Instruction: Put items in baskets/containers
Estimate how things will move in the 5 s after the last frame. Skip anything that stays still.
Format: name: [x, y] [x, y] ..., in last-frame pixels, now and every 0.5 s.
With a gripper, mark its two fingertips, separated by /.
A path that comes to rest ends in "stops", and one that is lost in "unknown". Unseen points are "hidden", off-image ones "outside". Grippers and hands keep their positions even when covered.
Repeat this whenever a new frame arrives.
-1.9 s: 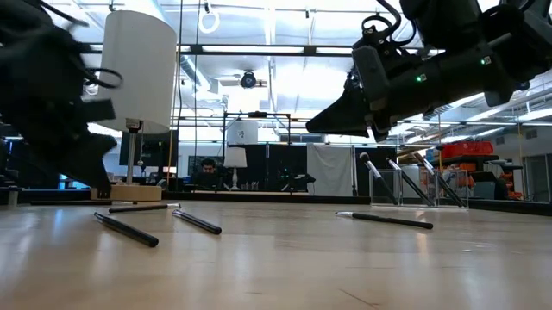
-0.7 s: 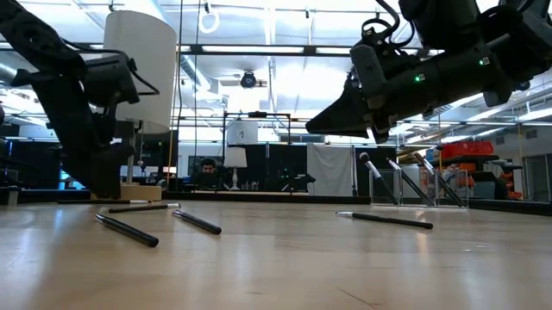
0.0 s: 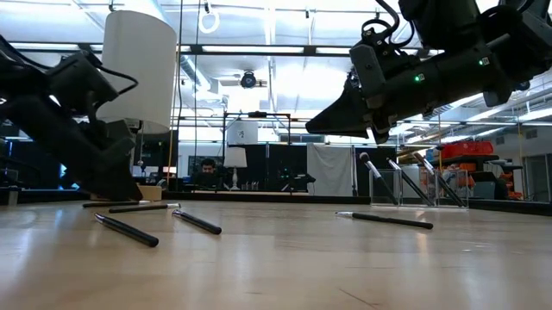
thin black makeup brush: [117, 204] [117, 204] [117, 204] [118, 204] [118, 204] [116, 204] [107, 203] [96, 202] stops
robot's left gripper: [123, 206]/[135, 203] [114, 205]/[126, 203] [124, 190]/[135, 190] [132, 191]/[143, 191] [126, 202]/[141, 206] [127, 213]/[128, 213] [143, 202]/[143, 201] [162, 181]/[163, 180] [106, 193]/[121, 195] [91, 183]/[110, 190] [100, 201]/[117, 203]
robot's right gripper: [306, 128]/[307, 129] [306, 128]/[307, 129] [306, 129]/[306, 130] [305, 130]/[306, 131] [305, 130]/[306, 131] [306, 128]/[307, 129] [312, 107]/[312, 108] [311, 110]/[311, 111] [309, 113]/[309, 114] [310, 122]/[311, 123] [310, 122]/[311, 123]

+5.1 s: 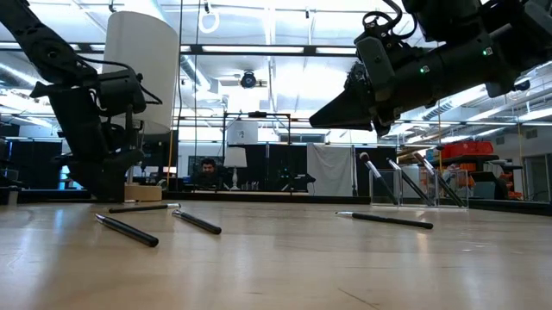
robot's left gripper: [103, 202]/[119, 204] [117, 204]/[125, 205] [130, 208]/[130, 208] [151, 191]/[151, 191] [142, 196]/[147, 198] [128, 205]/[133, 207] [124, 216]/[125, 216] [137, 204]/[137, 204] [156, 186]/[156, 186] [127, 183]/[139, 185] [99, 182]/[117, 186]
robot's right gripper: [310, 122]/[311, 123] [310, 122]/[311, 123] [310, 122]/[311, 123] [310, 122]/[311, 123] [310, 122]/[311, 123] [309, 119]/[310, 120] [308, 112]/[309, 113] [309, 103]/[310, 104] [309, 102]/[309, 103] [306, 106]/[307, 108] [306, 109]/[307, 110]

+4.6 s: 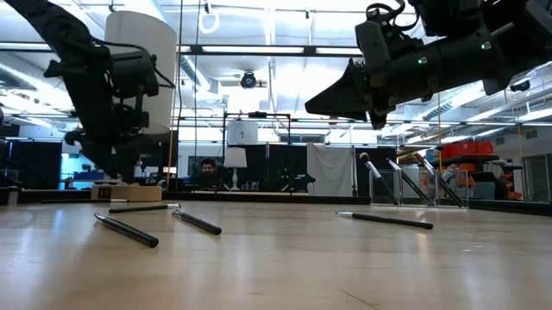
thin black makeup brush: [85, 201] [86, 201] [87, 201] [87, 201] [87, 201] [100, 201] [98, 201] [98, 201] [100, 201] [104, 202] [123, 203]
robot's left gripper: [116, 175]/[131, 180] [100, 183]/[117, 186] [99, 185]/[117, 188] [86, 180]/[106, 185] [81, 196]/[99, 199] [96, 199]/[112, 200] [82, 186]/[99, 191] [85, 190]/[104, 194] [88, 199]/[108, 201] [97, 203]/[113, 203] [117, 200]/[125, 199]

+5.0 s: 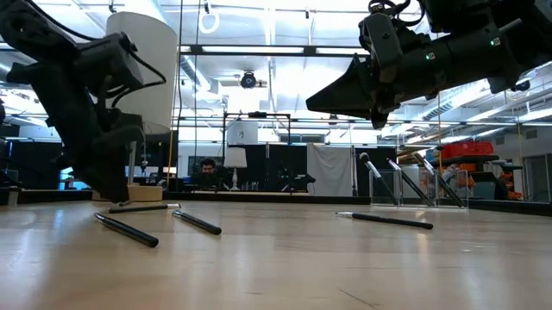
thin black makeup brush: [123, 203] [148, 203] [168, 203] [181, 204] [186, 204] [194, 204] [202, 205] [209, 206] stops
robot's left gripper: [117, 200]/[125, 199] [123, 199]/[124, 199] [148, 181]/[166, 177] [173, 193]/[188, 191] [185, 206]/[199, 208] [195, 213]/[197, 213] [202, 213]/[202, 214] [216, 210]/[217, 210] [222, 203]/[228, 203] [232, 212]/[240, 213] [235, 221]/[237, 222]

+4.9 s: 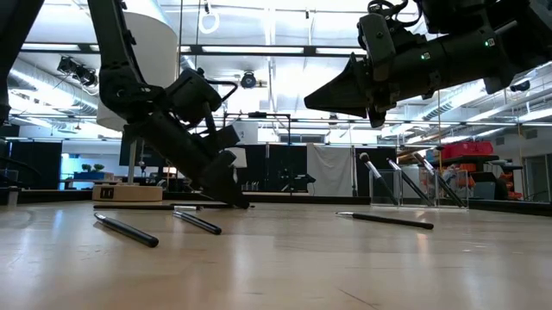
thin black makeup brush: [213, 206] [210, 206] [207, 207] [201, 206] [187, 205] [180, 205] [180, 205] [182, 205] [193, 207] [198, 208] [198, 204]
robot's left gripper: [234, 221]/[238, 222] [235, 222]/[235, 222] [239, 207]/[239, 207] [237, 205]/[240, 204] [216, 205]/[220, 208] [213, 199]/[216, 201] [195, 184]/[207, 185] [190, 212]/[196, 216] [196, 221]/[196, 221] [211, 212]/[211, 212] [218, 202]/[219, 202]

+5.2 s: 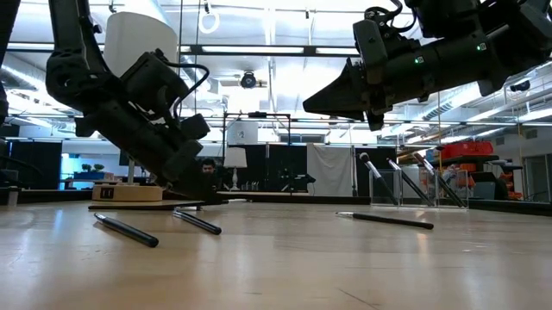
thin black makeup brush: [198, 203] [198, 208] [203, 208] [204, 201] [208, 188] [240, 123] [259, 75] [250, 132] [240, 188] [243, 239] [338, 267]
black brush with silver ferrule: [197, 222] [197, 222] [197, 222] [197, 222] [197, 222] [197, 222] [198, 222] [205, 221] [211, 220] [216, 220] [216, 220]
robot's left gripper: [218, 202]/[220, 202] [214, 211]/[217, 212] [215, 226]/[215, 226] [221, 208]/[221, 207] [232, 190]/[233, 190] [261, 111]/[261, 111] [278, 47]/[278, 46] [279, 49]/[279, 49] [279, 52]/[279, 51] [252, 99]/[252, 98] [211, 104]/[211, 103]
robot's right gripper: [304, 106]/[305, 107] [304, 105]/[305, 107] [303, 96]/[304, 98] [305, 93]/[305, 94] [305, 93]/[306, 95] [303, 130]/[306, 135] [237, 82]/[249, 99] [242, 64]/[246, 72] [234, 118]/[234, 118] [263, 154]/[259, 160] [339, 244]/[287, 240]

